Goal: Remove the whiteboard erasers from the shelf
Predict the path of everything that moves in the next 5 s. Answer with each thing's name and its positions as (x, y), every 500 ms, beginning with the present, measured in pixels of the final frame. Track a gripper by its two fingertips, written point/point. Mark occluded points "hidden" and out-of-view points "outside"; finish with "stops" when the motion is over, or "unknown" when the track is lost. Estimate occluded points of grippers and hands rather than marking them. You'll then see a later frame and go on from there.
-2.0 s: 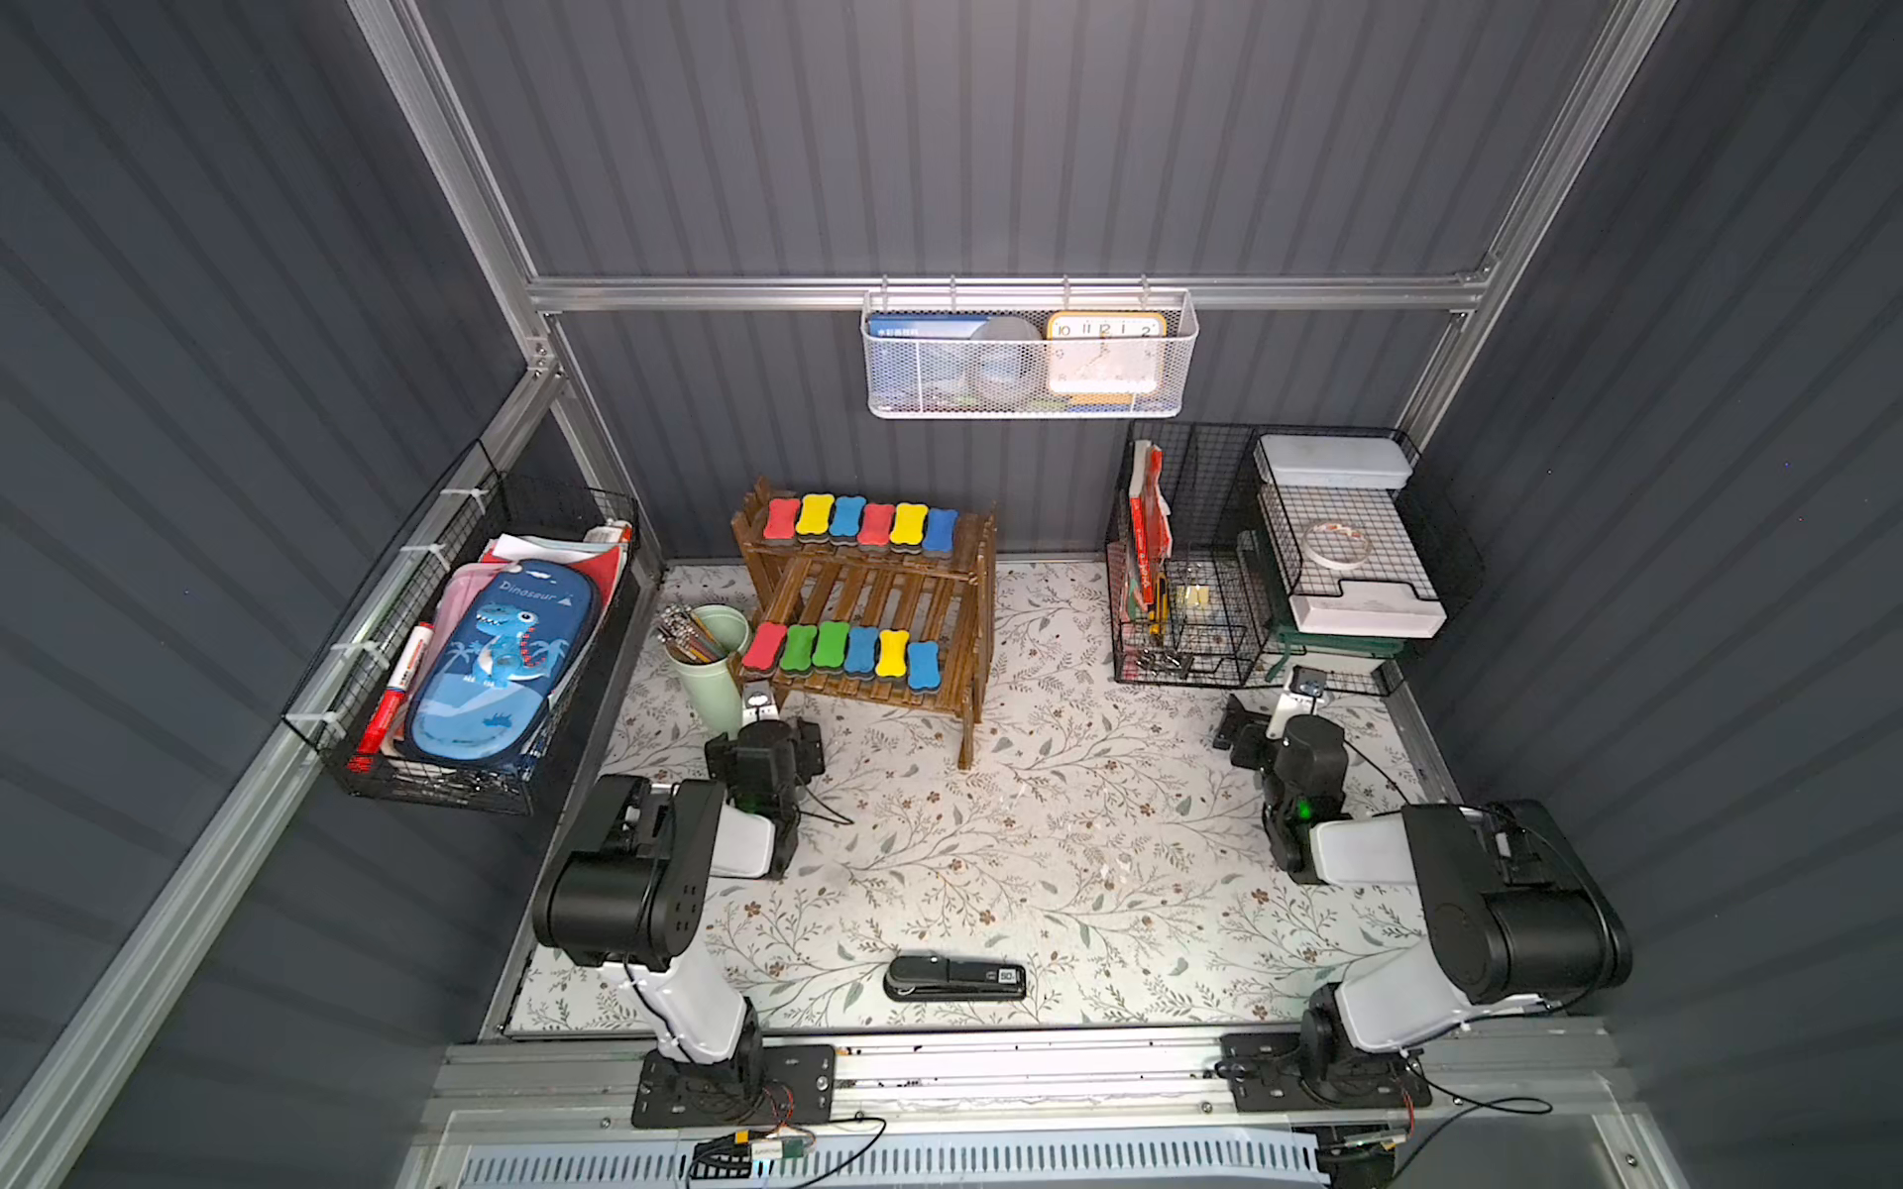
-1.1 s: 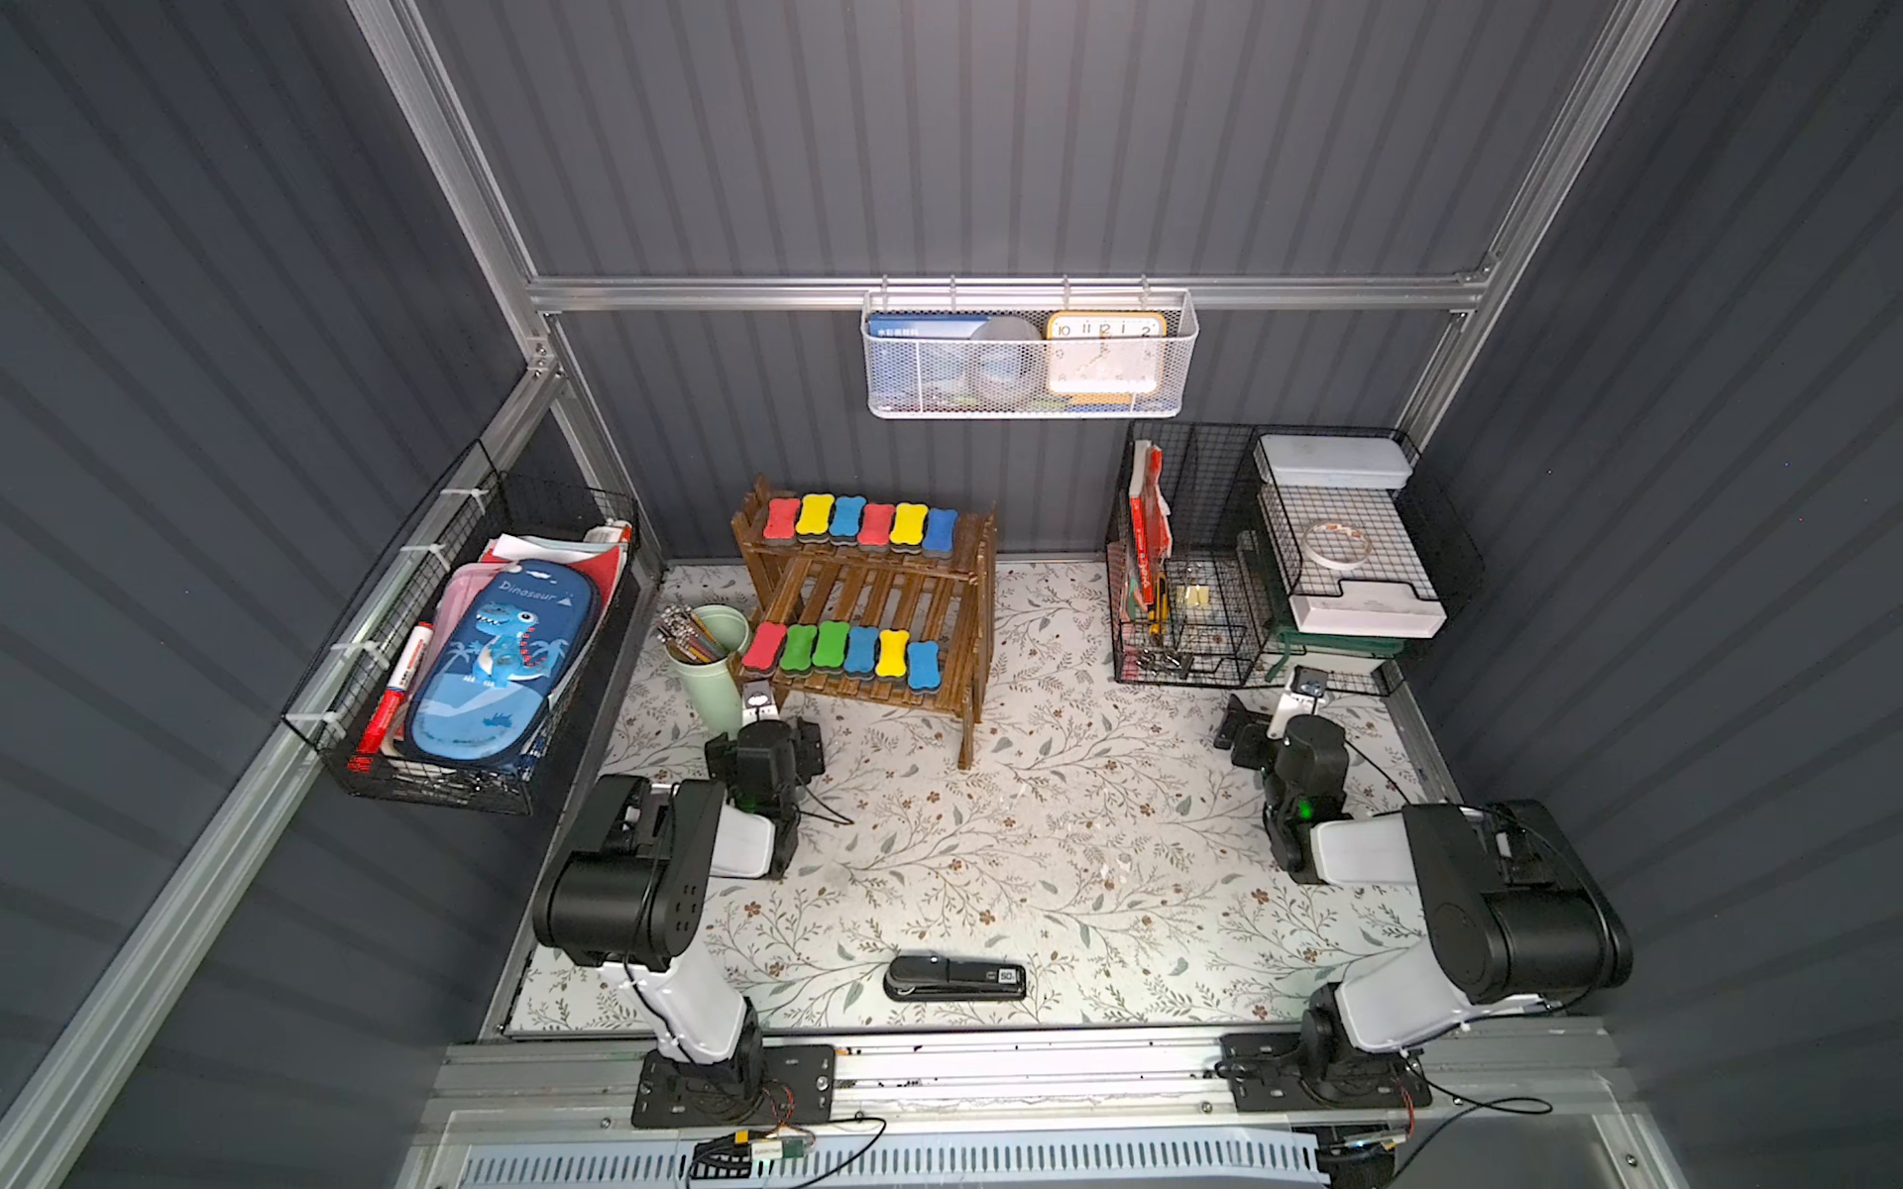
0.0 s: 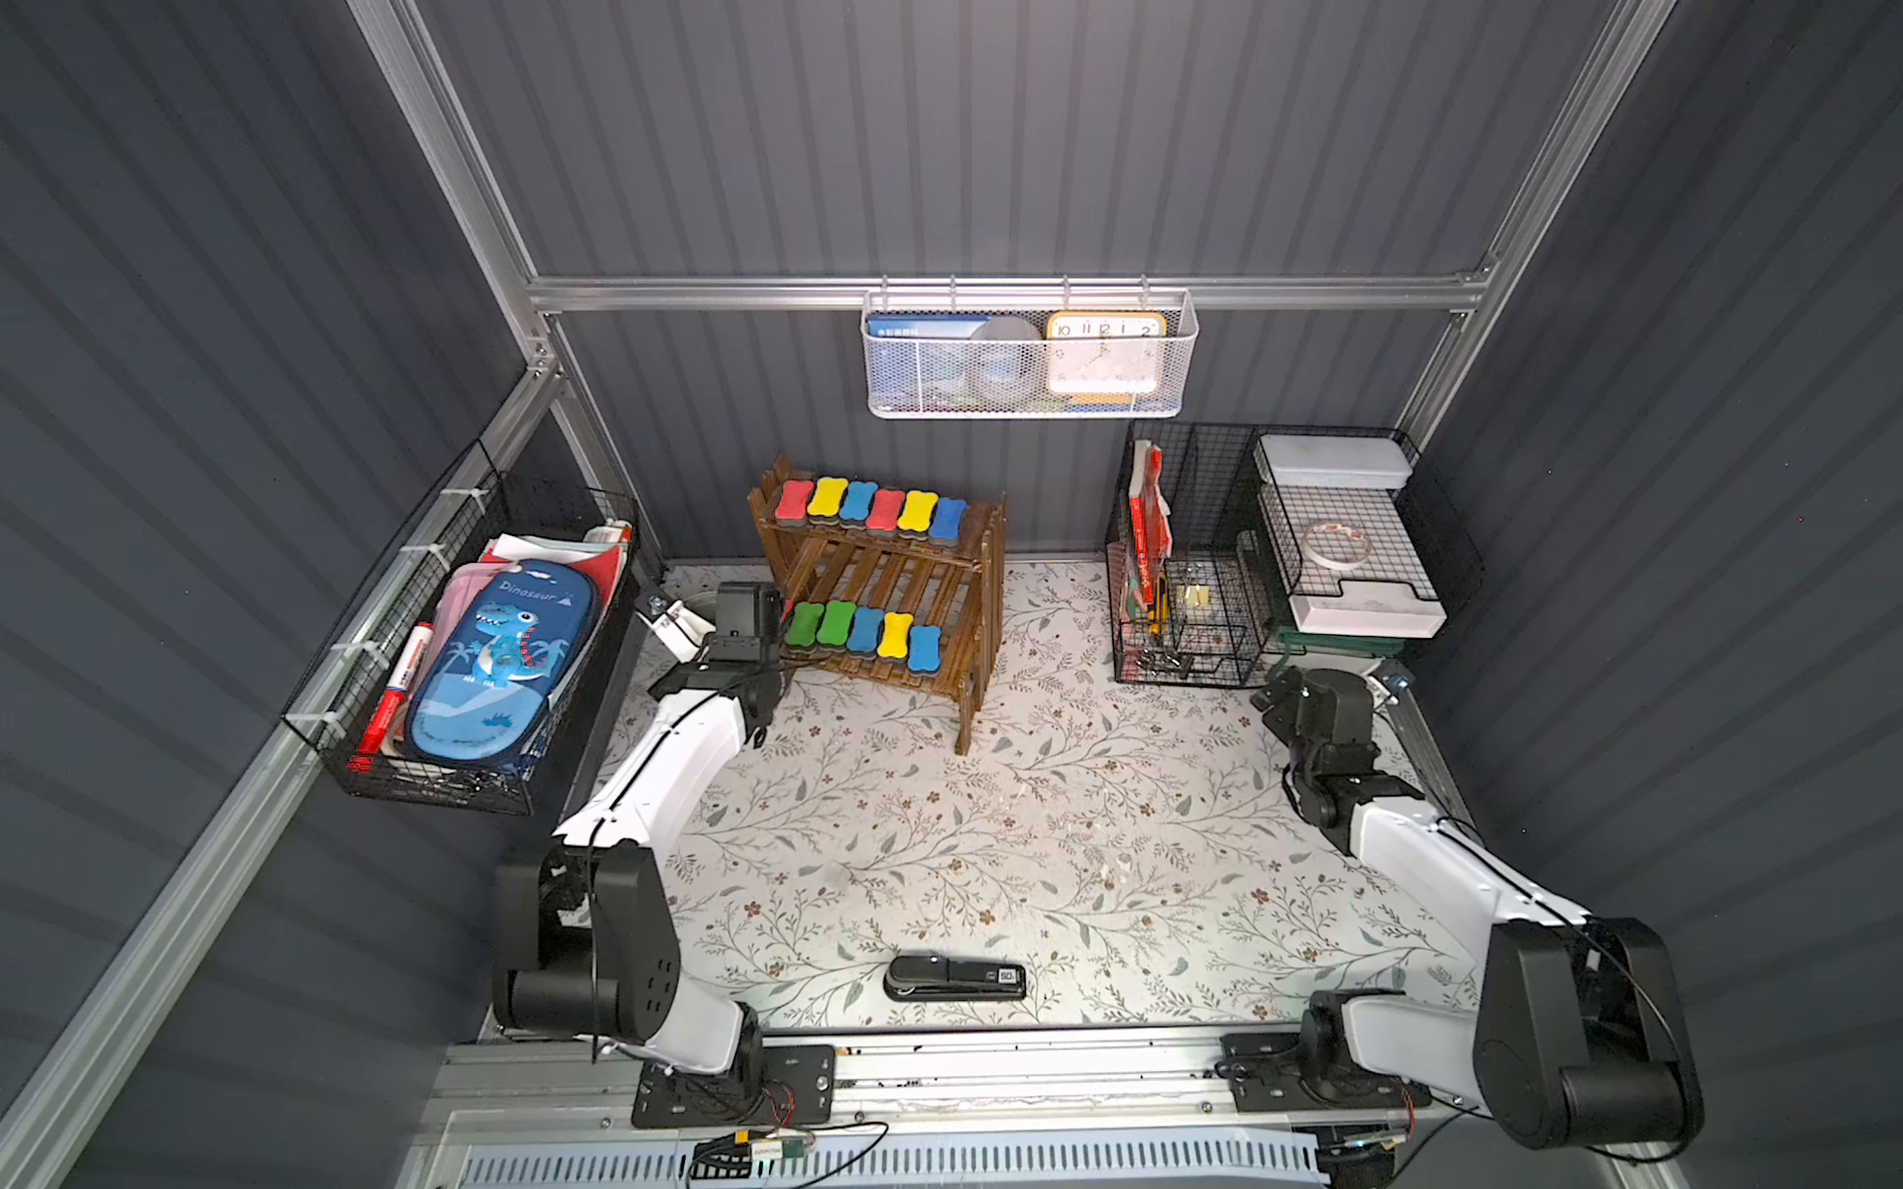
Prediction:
wooden two-tier shelf: (877, 589) (877, 589) (877, 589) (877, 589) (877, 589) (877, 589) (889, 599) (904, 613) (946, 621) (1005, 624) (1007, 624)
dark blue eraser: (948, 520) (948, 520) (948, 520) (948, 520) (948, 520) (948, 520) (961, 527) (978, 535) (1023, 540) (1088, 544) (1088, 544)
yellow eraser: (919, 511) (919, 511) (919, 511) (919, 511) (919, 511) (919, 511) (931, 519) (946, 528) (989, 534) (1053, 538) (1053, 538)
red eraser: (886, 511) (886, 511) (886, 511) (886, 511) (886, 511) (886, 511) (898, 520) (913, 531) (957, 538) (1020, 544) (1022, 544)
robot's left gripper: (672, 683)/(728, 630) (729, 688)/(789, 638) (787, 704)/(850, 663) (790, 706)/(857, 672) (794, 710)/(862, 677) stops
robot's right gripper: (1281, 678)/(1336, 726) (1123, 664)/(1169, 682) (990, 647)/(1028, 655) (971, 631)/(1012, 637) (967, 620)/(996, 625) (967, 624)/(988, 629) (980, 625)/(989, 627) (1002, 630)/(1008, 631) (1070, 650)/(1075, 651) (1120, 646)/(1125, 647) (1122, 644)/(1128, 645)

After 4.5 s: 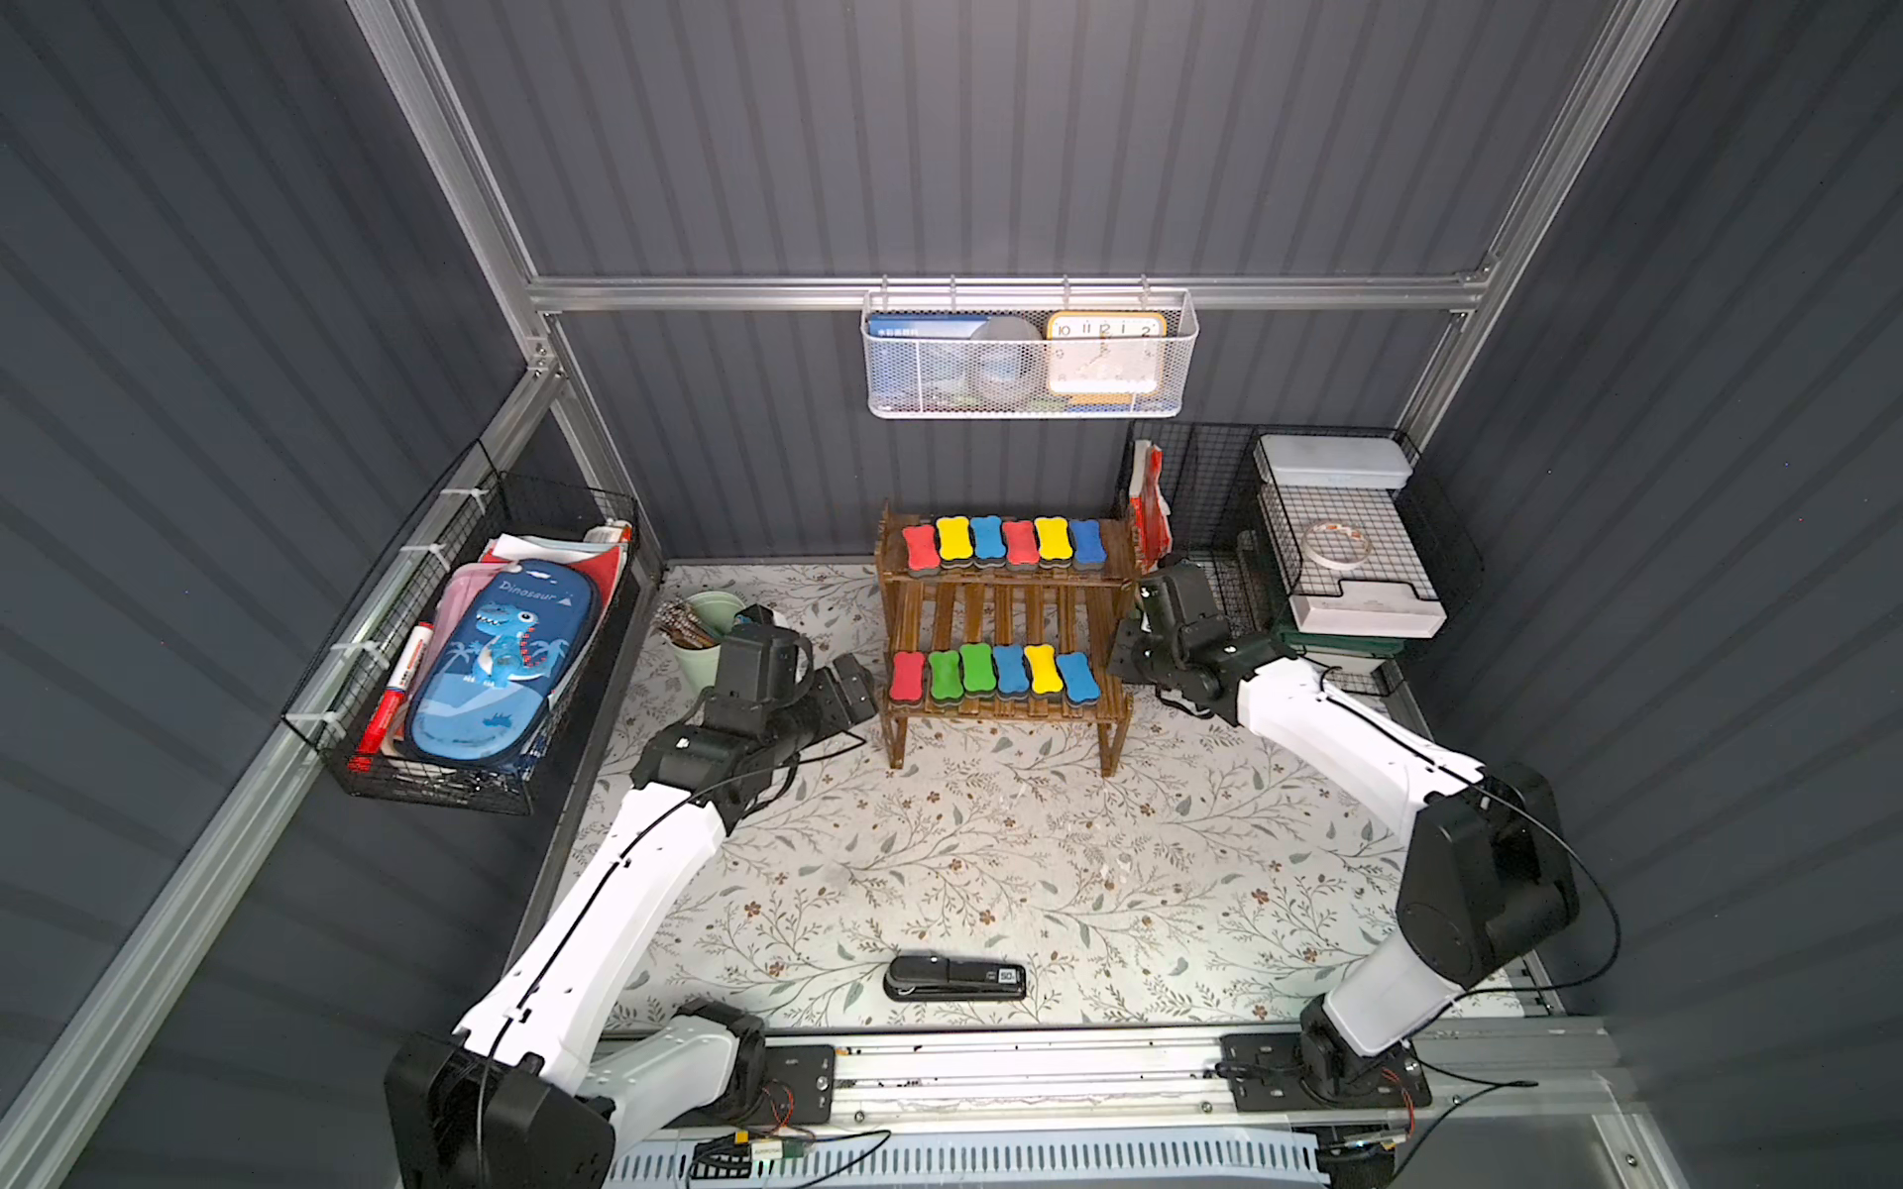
dark blue eraser: (1088, 544) (1088, 544) (1088, 544) (1088, 544) (1088, 544) hidden hidden hidden (1120, 589) (1100, 783) hidden
robot's left gripper: (802, 710)/(870, 680) (807, 711)/(875, 682) (823, 699)/(891, 675) (891, 703)/(961, 702) (887, 703)/(958, 703) stops
robot's right gripper: (1120, 646)/(1125, 647) (1122, 644)/(1128, 645) (1136, 644)/(1160, 651) (1123, 550)/(1157, 556) (1067, 529)/(1102, 532) (1072, 531)/(1106, 532) (1073, 540)/(1104, 540) (1079, 535)/(1099, 536) (1119, 603)/(1137, 604) (1102, 809)/(1117, 809) (1095, 813)/(1110, 813)

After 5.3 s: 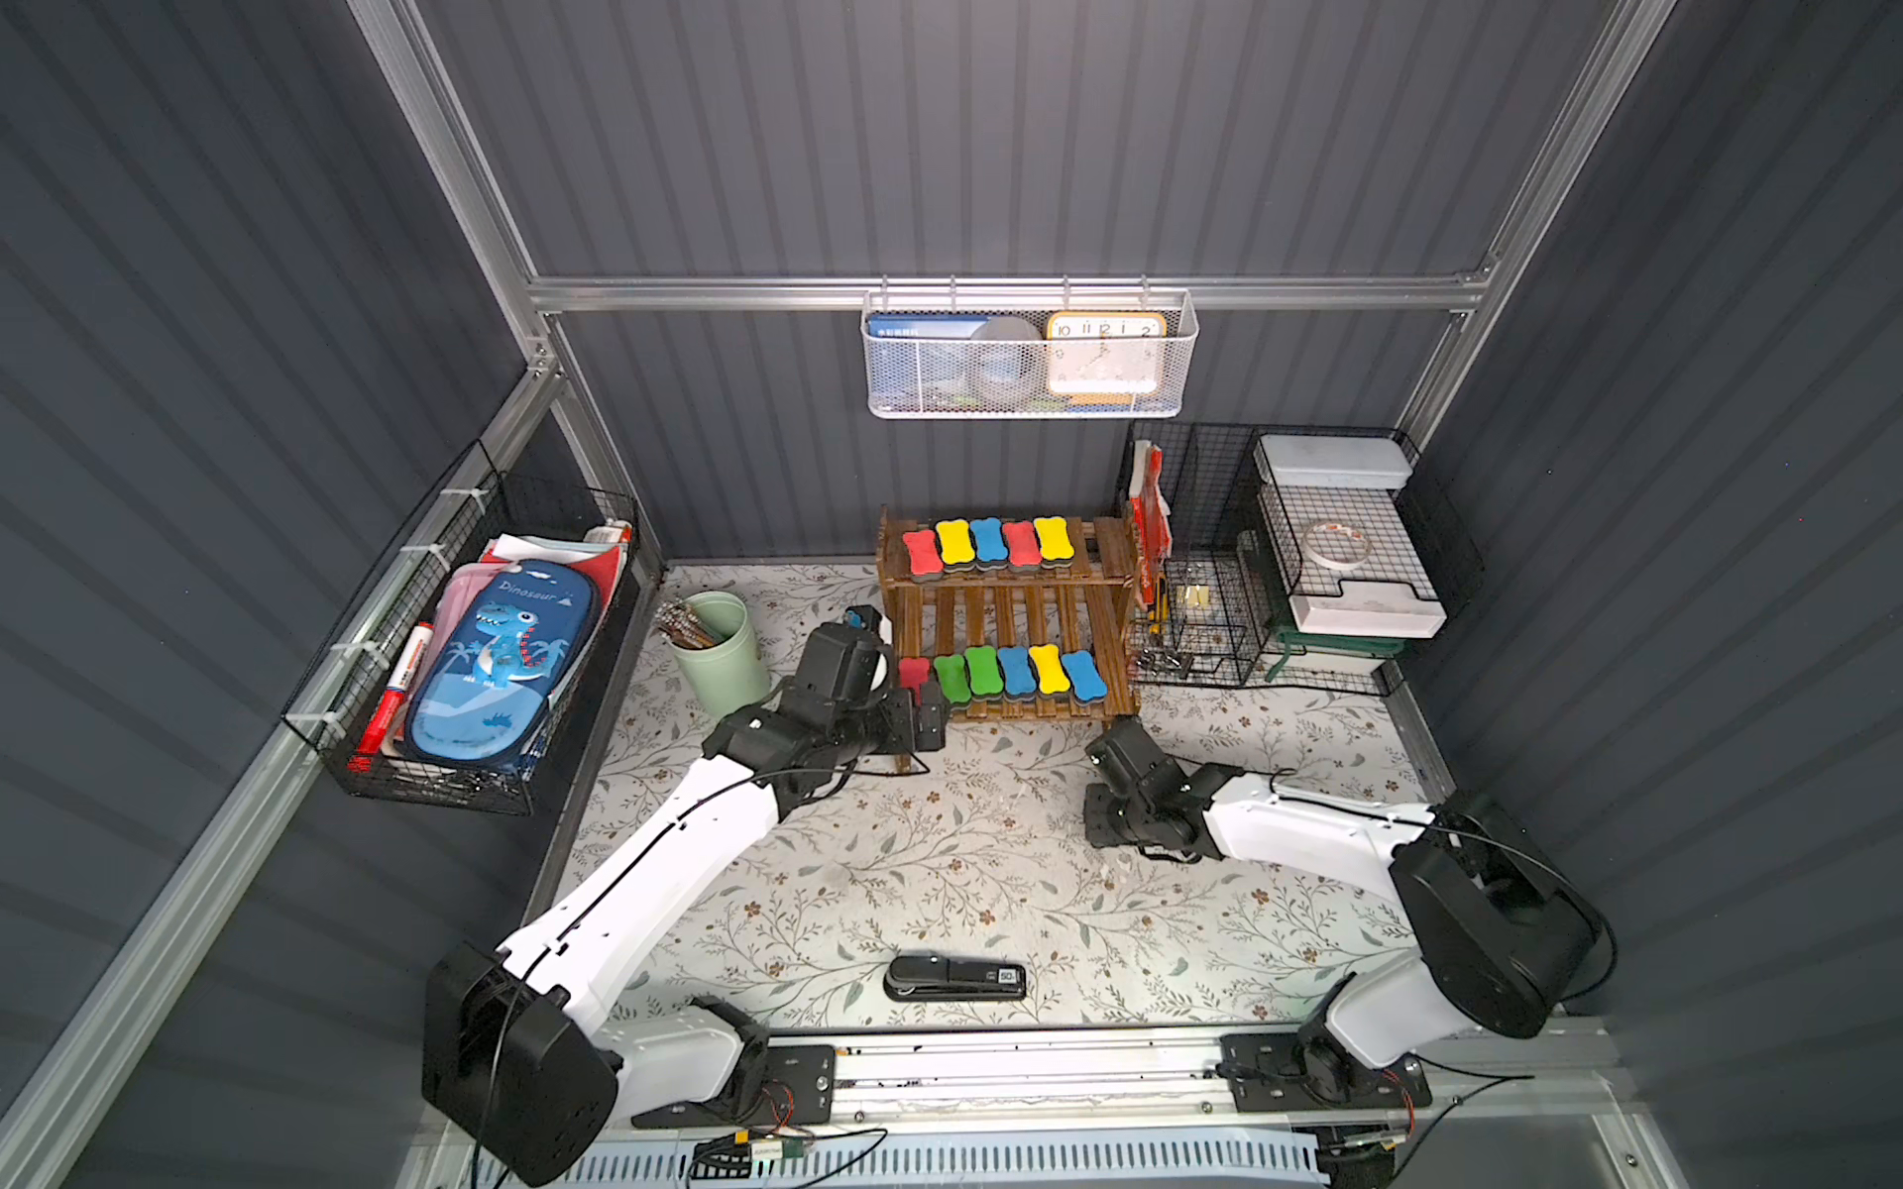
robot's right gripper: (1092, 815)/(1112, 815) (1093, 812)/(1123, 813) (1092, 713)/(1123, 712) (1050, 533)/(1084, 533) (1037, 534)/(1071, 534) (1044, 537)/(1074, 537) (1051, 535)/(1079, 534) (1050, 532)/(1086, 531) (1044, 526)/(1082, 525) (1045, 537)/(1072, 536) (1065, 531)/(1089, 531)

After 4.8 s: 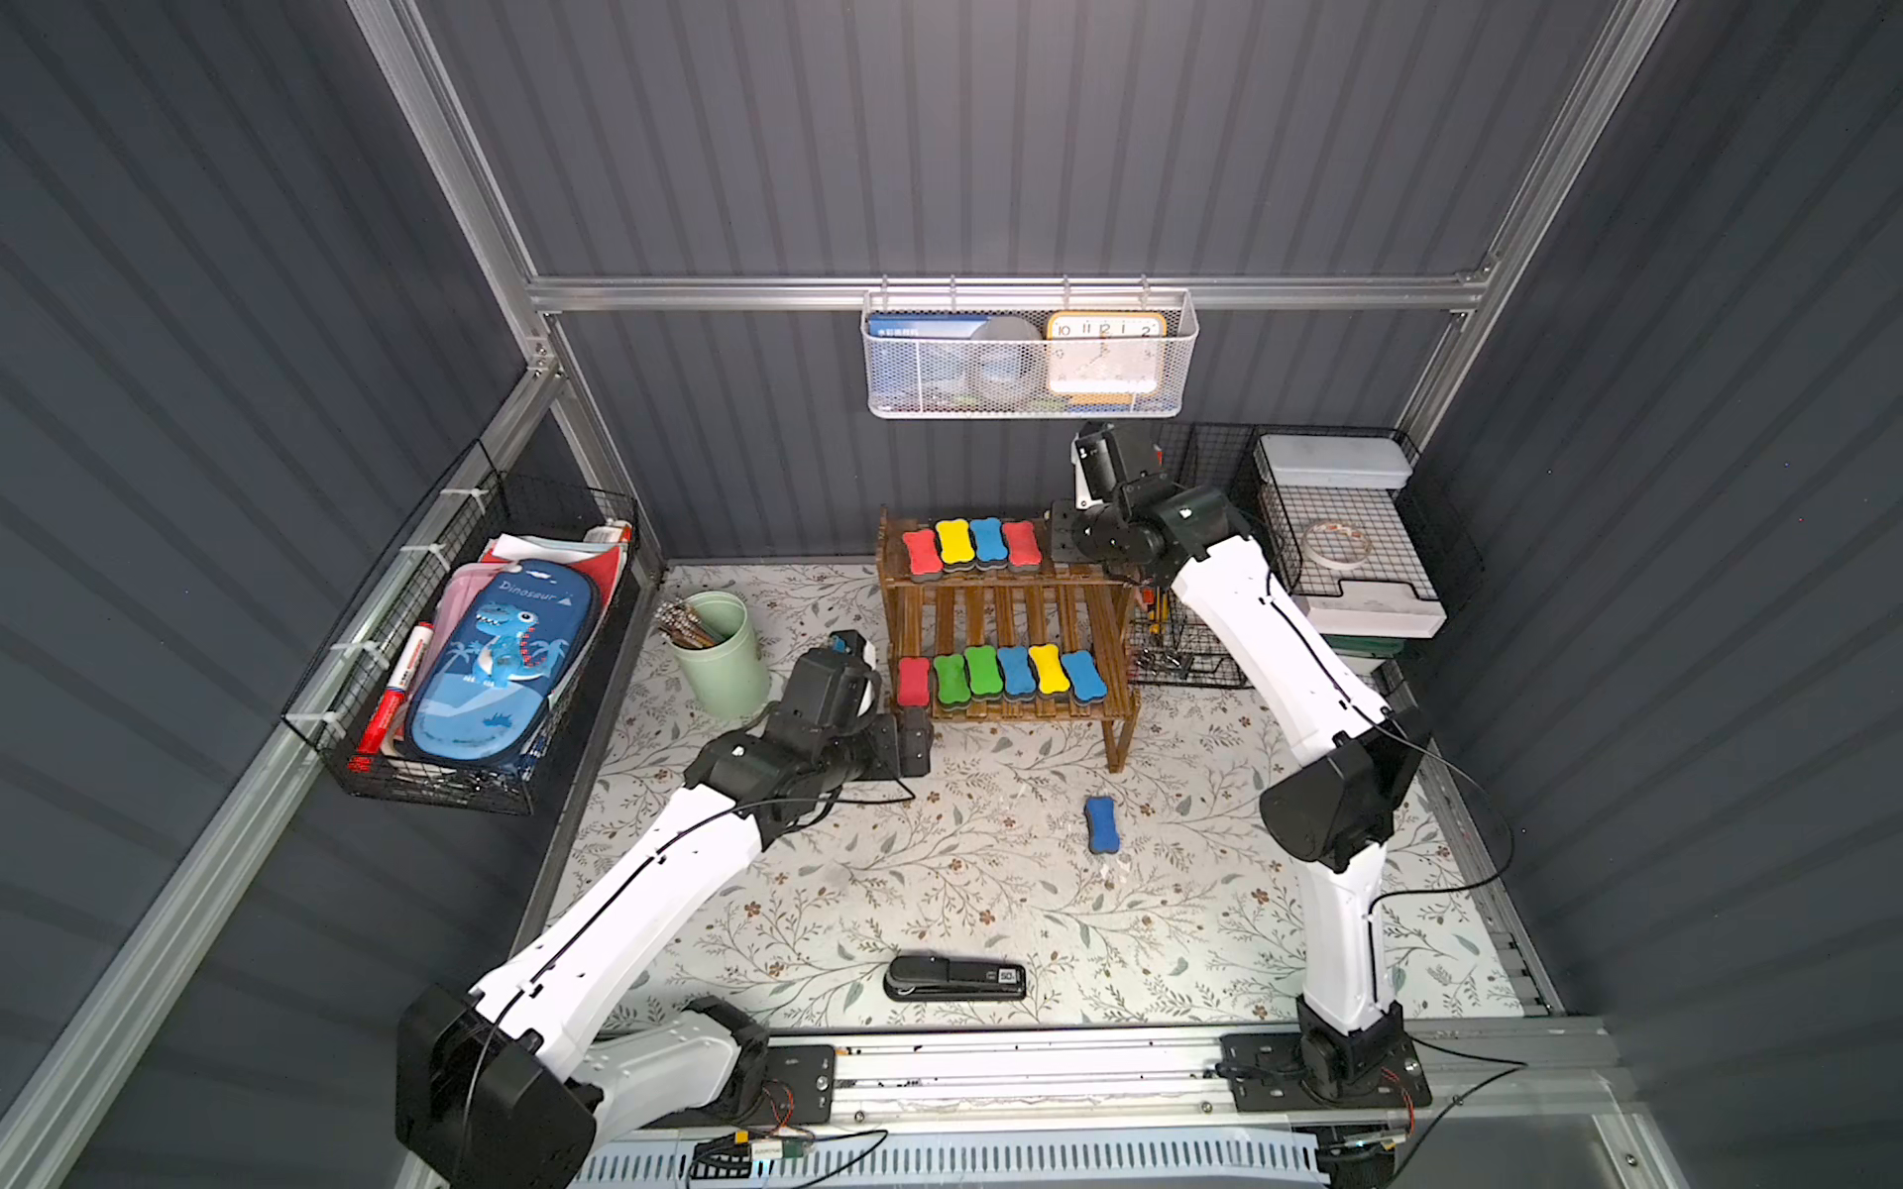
yellow eraser: hidden hidden (1065, 785) (1066, 804) (1067, 823) stops
robot's left gripper: (857, 735)/(931, 734) (856, 735)/(930, 733) (852, 734)/(927, 732) (849, 732)/(924, 730) (847, 736)/(922, 733) (848, 735)/(919, 729) (875, 734)/(886, 732) (883, 727)/(884, 727) (880, 722)/(883, 721) (874, 741)/(878, 739) (872, 745)/(878, 742)
robot's right gripper: (1048, 533)/(1073, 532) (1088, 613)/(1112, 613) (1058, 787)/(1080, 785) (1053, 811)/(1076, 810) (1050, 816)/(1081, 814) (1048, 797)/(1076, 795) (1074, 755)/(1102, 752) (1143, 638)/(1173, 640) (1089, 550)/(1123, 552) (1029, 518)/(1069, 519) (1020, 533)/(1054, 532)

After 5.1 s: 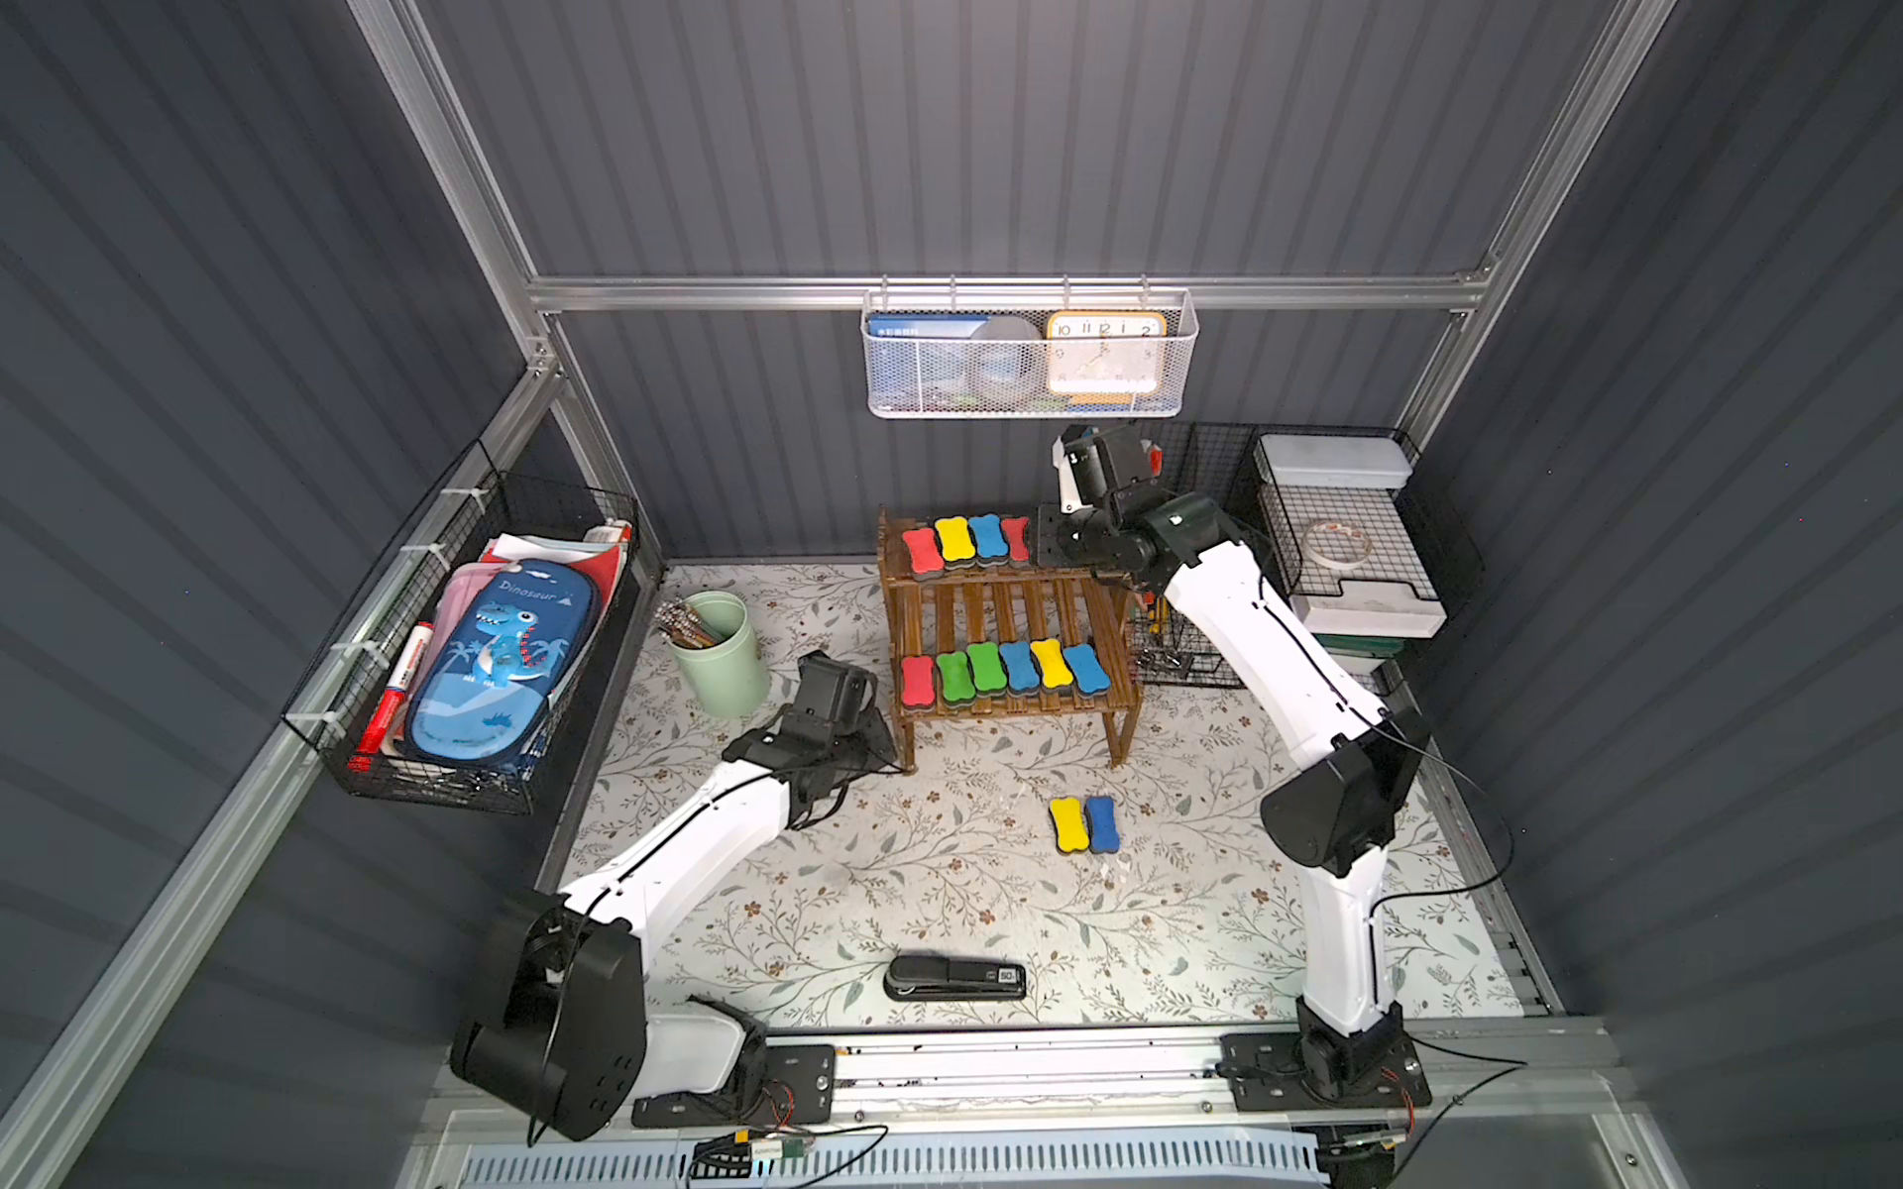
red eraser: (1023, 541) (1023, 541) hidden hidden hidden (1067, 618) hidden hidden (1023, 826) stops
robot's left gripper: (872, 744)/(878, 742) (865, 743)/(874, 739) (850, 747)/(877, 737) (848, 748)/(875, 739) (844, 747)/(871, 737) (838, 744)/(866, 735) (826, 735)/(855, 725) (823, 737)/(853, 728) (822, 740)/(853, 731) (839, 765)/(868, 756) (882, 755)/(899, 747)
robot's right gripper: (1023, 537)/(1057, 535) (1030, 531)/(1070, 527) (1016, 538)/(1055, 533) (1016, 549)/(1047, 544) (1039, 549)/(1064, 547) (1049, 714)/(1073, 714) (1022, 813)/(1045, 815) (1013, 815)/(1036, 817) (1010, 819)/(1040, 823) (1008, 813)/(1042, 818) (1039, 756)/(1068, 757)

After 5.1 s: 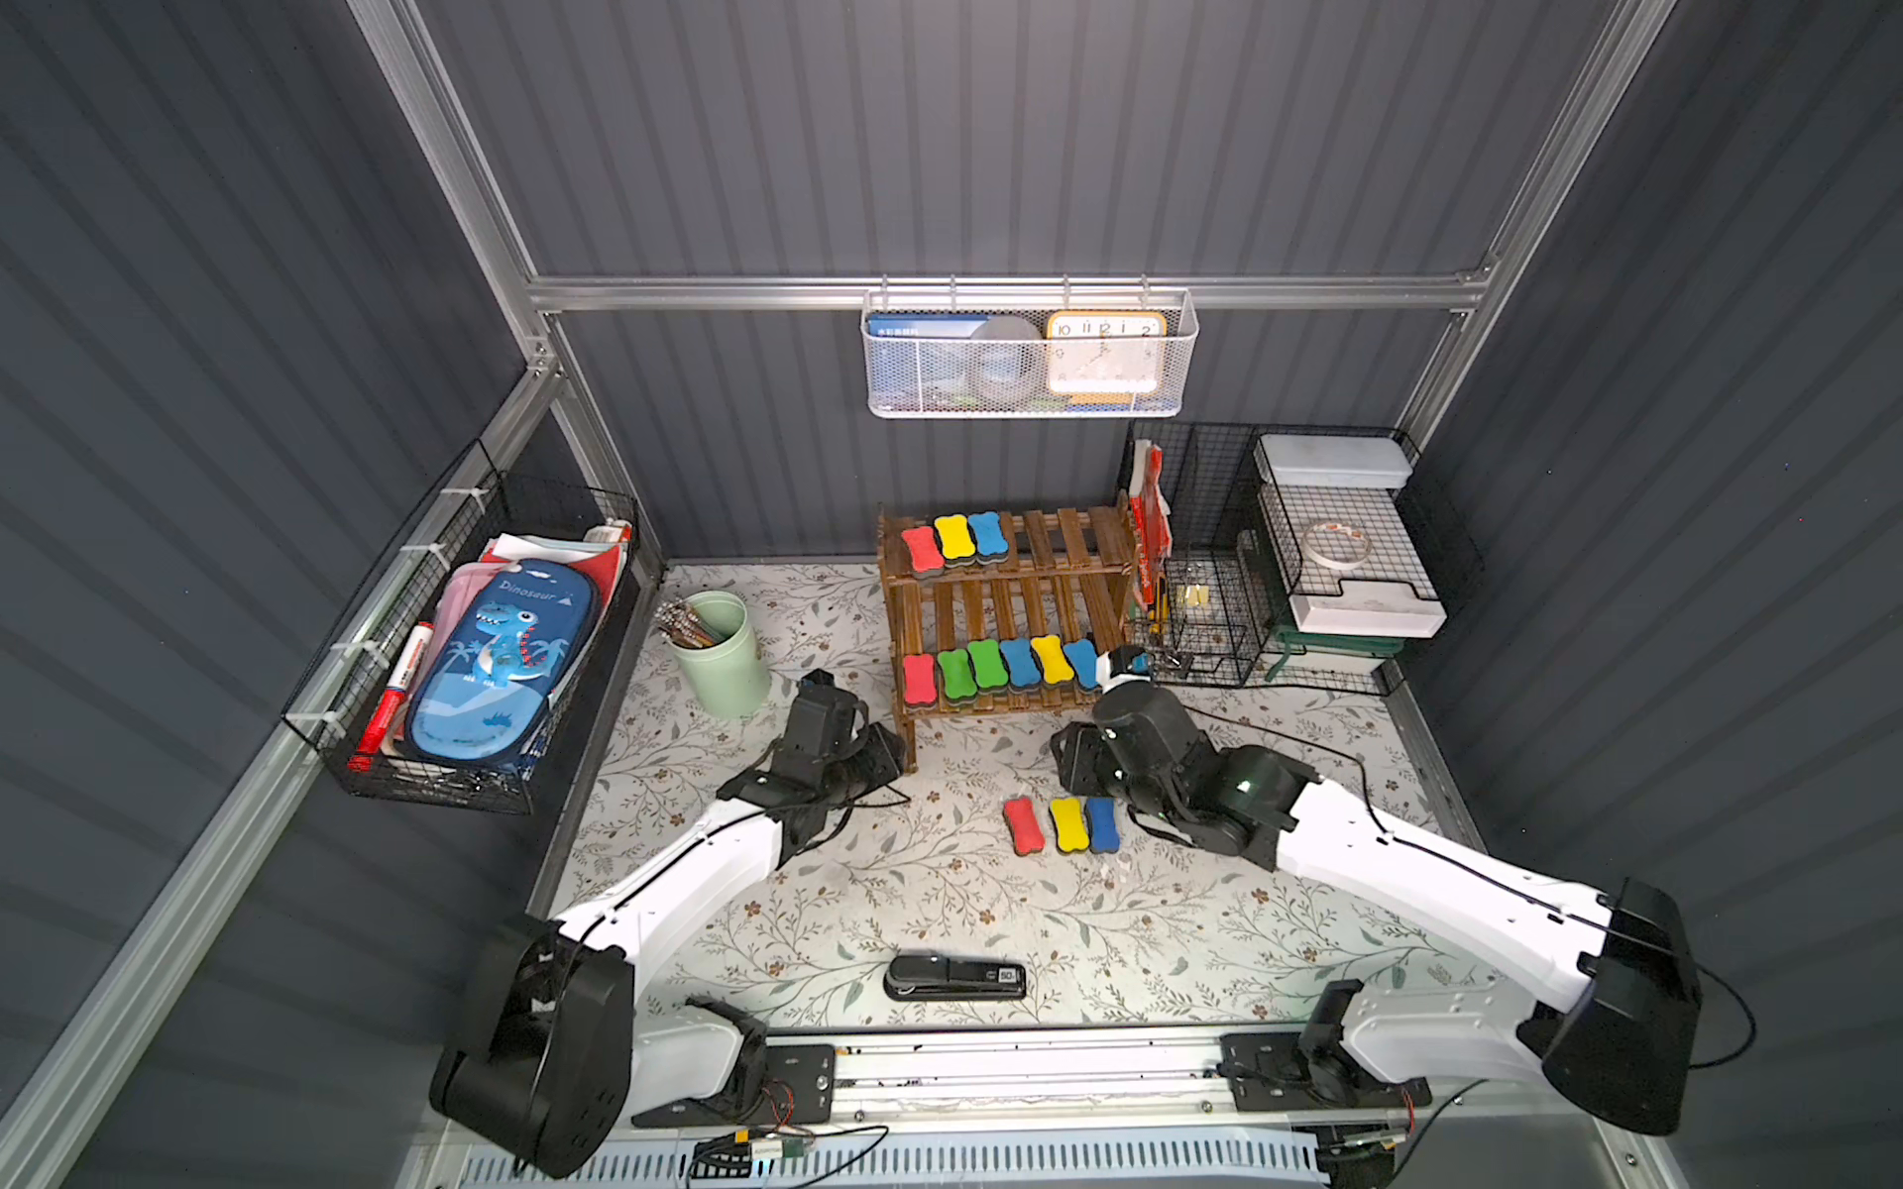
robot's left gripper: (885, 756)/(904, 747) (886, 755)/(911, 740) (874, 740)/(902, 721) (861, 632)/(913, 613) (947, 543)/(999, 540) (963, 536)/(1015, 538) (975, 509)/(1026, 510) (981, 518)/(1030, 519) (970, 522)/(1019, 523) (1001, 527)/(1051, 535) (990, 516)/(1037, 521)
robot's right gripper: (1052, 742)/(1082, 743) (1096, 708)/(1128, 710) (1114, 703)/(1146, 707) (1127, 694)/(1158, 701) (1116, 704)/(1147, 711) (1104, 704)/(1134, 710) (1097, 678)/(1126, 684) (1105, 680)/(1134, 686) stops

